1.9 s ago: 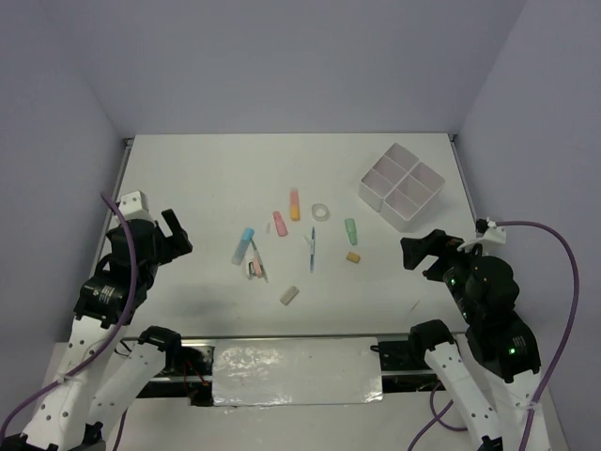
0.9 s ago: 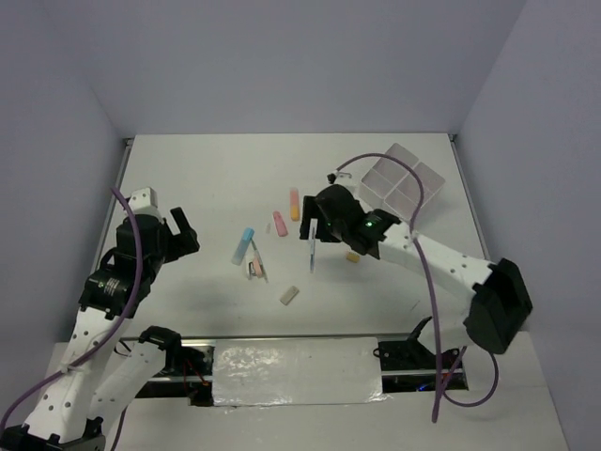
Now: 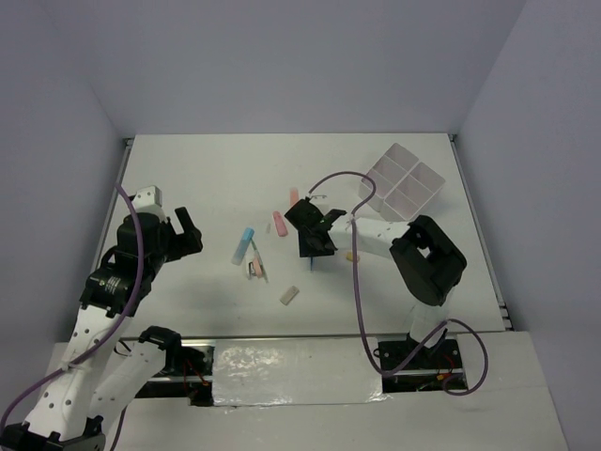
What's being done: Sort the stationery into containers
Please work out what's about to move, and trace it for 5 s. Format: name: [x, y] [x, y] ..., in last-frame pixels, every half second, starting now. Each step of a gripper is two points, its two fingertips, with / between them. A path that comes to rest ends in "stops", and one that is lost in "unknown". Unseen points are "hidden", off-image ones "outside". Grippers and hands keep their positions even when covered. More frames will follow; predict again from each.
blue pen: [313, 249] [313, 249] [318, 249] [323, 247] [334, 233] [350, 231] [351, 237] [350, 238] [349, 239] [346, 241] [328, 253]
clear pen cap: [268, 227] [268, 227] [268, 227] [268, 227] [268, 227] [268, 227] [268, 227] [268, 227] [268, 227] [266, 227] [270, 212]
robot's left gripper: [165, 240]/[198, 232] [166, 240]/[199, 232] [167, 240]/[200, 232] [169, 239]/[202, 232] [206, 227]/[236, 221] [249, 222]/[271, 222] [258, 224]/[270, 225] [261, 228]/[271, 229] [263, 229]/[269, 229] [264, 228]/[267, 229] [268, 209]/[271, 209]
robot's right gripper: [308, 253]/[322, 252] [310, 252]/[320, 251] [316, 249]/[324, 248] [323, 247]/[325, 247] [334, 236]/[336, 236] [351, 230]/[353, 230] [350, 237]/[352, 236] [349, 238]/[350, 237] [348, 238]/[350, 238] [345, 240]/[347, 240] [334, 249]/[336, 249]

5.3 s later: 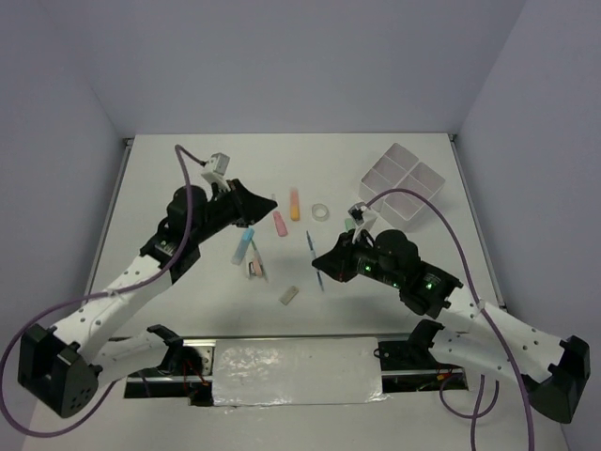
blue pen: [316, 261] [296, 263] [286, 264] [286, 260] [285, 260] [285, 259] [284, 256] [281, 252] [280, 247] [279, 241] [279, 236]
clear pen cap: [274, 199] [271, 206] [270, 210] [272, 213] [273, 215] [273, 216] [273, 217] [272, 218] [271, 215] [271, 210] [271, 206]
robot's left gripper: [273, 202]/[275, 202] [271, 212]/[272, 213] [271, 213]/[272, 214] [273, 215]/[273, 216] [274, 218]/[274, 219] [274, 218]/[274, 219] [274, 220]/[274, 221] [274, 221]/[274, 222] [275, 219]/[275, 221] [279, 220]/[281, 225] [279, 226]/[280, 228]
robot's right gripper: [313, 261]/[315, 260] [290, 270]/[291, 269] [285, 264]/[286, 263] [283, 260]/[284, 259] [282, 259]/[284, 258] [283, 258]/[284, 257] [282, 257]/[283, 256] [281, 250]/[282, 249] [278, 244]/[279, 243] [278, 240]/[280, 239] [277, 236]/[278, 235]

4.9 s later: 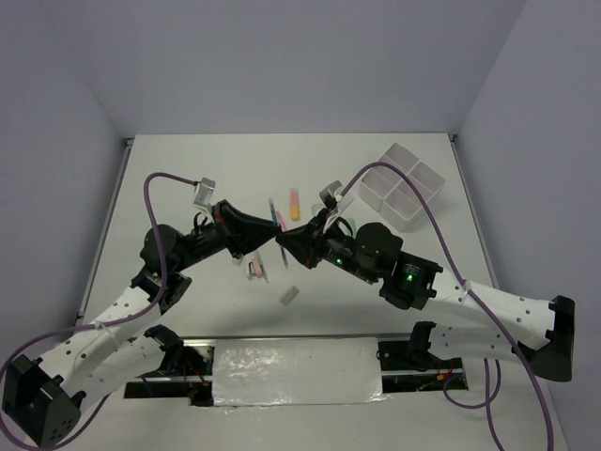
blue pen: [279, 235] [279, 238] [278, 241] [277, 242] [278, 244] [273, 238] [270, 229] [268, 230] [269, 234] hidden hidden
robot's left gripper: [280, 226]/[280, 228] [279, 226]/[279, 229] [279, 233]/[279, 237] [278, 223]/[280, 242] [270, 202]/[276, 214] [276, 208]/[276, 209] [271, 203]/[272, 204] [271, 208]/[272, 209] [277, 218]/[278, 220] [275, 219]/[276, 221] [223, 193]/[253, 195]
robot's right gripper: [277, 235]/[279, 234] [274, 238]/[276, 236] [265, 252]/[268, 248] [267, 252]/[268, 250] [266, 255]/[267, 253] [265, 251]/[267, 249] [261, 240]/[263, 238] [262, 247]/[263, 245] [255, 241]/[258, 234] [257, 238]/[257, 238] [314, 183]/[316, 182]

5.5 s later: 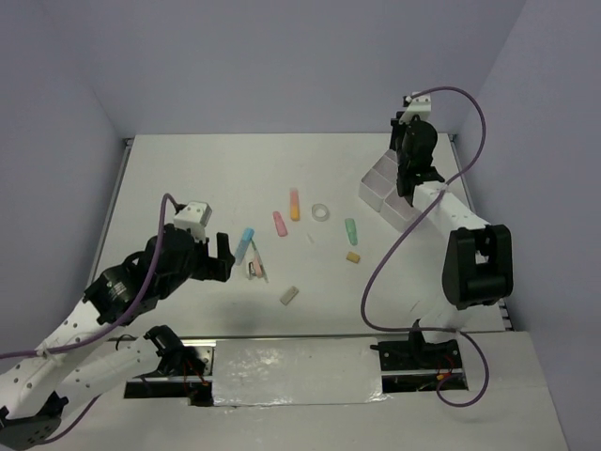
robot's left gripper: [200, 250]/[233, 257] [196, 248]/[229, 255] [195, 248]/[229, 255] [191, 247]/[226, 252] [170, 245]/[207, 242] [198, 245]/[231, 241] [246, 242]/[268, 237] [251, 246]/[269, 240] [251, 249]/[268, 243] [250, 253]/[266, 247] [255, 259]/[268, 255]
robot's right gripper: [399, 123]/[402, 123] [405, 121]/[407, 121] [396, 135]/[415, 135] [384, 102]/[410, 106] [289, 210]/[307, 204] [298, 248]/[313, 244] [323, 249]/[340, 246] [326, 254]/[342, 251] stops

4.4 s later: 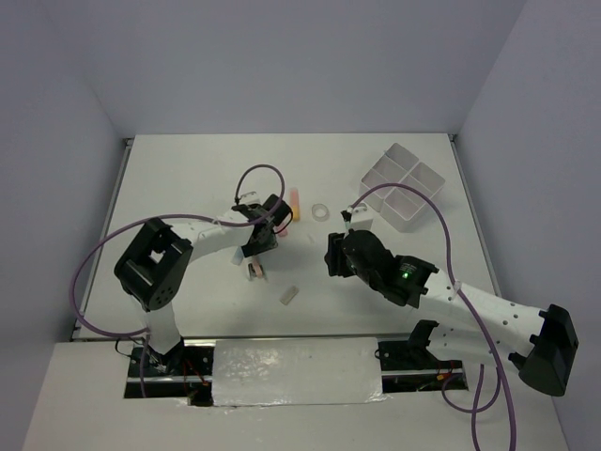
green pen: [259, 260] [259, 260] [263, 261] [273, 261] [272, 255] [259, 249] [243, 255] [241, 256] [261, 257] [280, 259] [290, 261]
clear pen cap: [311, 238] [311, 238] [311, 238] [311, 238] [311, 238] hidden [311, 238] [312, 236] [316, 225] [321, 214] [316, 215]
robot's left gripper: [251, 252]/[266, 246] [253, 258]/[267, 254] [260, 259]/[266, 257] [279, 257]/[282, 256] [273, 256]/[276, 256] [253, 236]/[257, 236] [235, 250]/[239, 252] [237, 253]/[241, 254] [244, 250]/[247, 251] [278, 254]/[280, 256] [292, 260]/[293, 262]
robot's right gripper: [326, 257]/[341, 254] [325, 257]/[341, 253] [325, 257]/[341, 254] [327, 255]/[344, 251] [330, 240]/[346, 238] [308, 234]/[320, 230] [307, 236]/[316, 232] [308, 237]/[312, 235] [309, 238]/[310, 238] [334, 192]/[334, 192] [322, 206]/[322, 206]

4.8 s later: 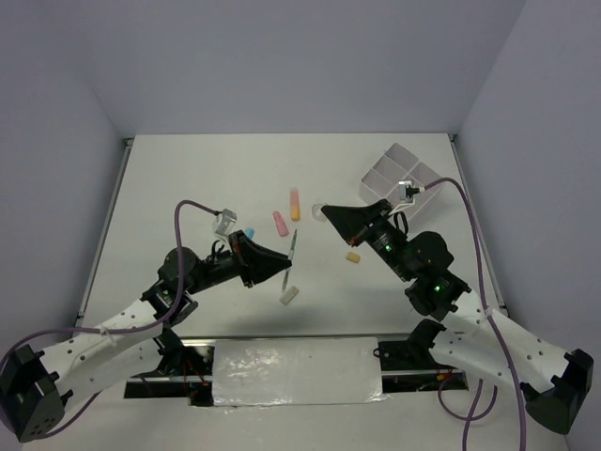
clear pen cap: [320, 212] [310, 219] [301, 226] [299, 224] [299, 221] [298, 222] [297, 224] [297, 225] [296, 228] [296, 232] [295, 227]
robot's right gripper: [324, 205]/[324, 205] [314, 210]/[314, 210] [302, 219]/[303, 219] [302, 215]/[303, 214] [301, 212]/[301, 212] [301, 214]/[301, 214] [299, 216]/[299, 216] [299, 217]/[299, 217] [298, 219]/[298, 219] [296, 223]/[296, 223] [294, 227]/[296, 224]

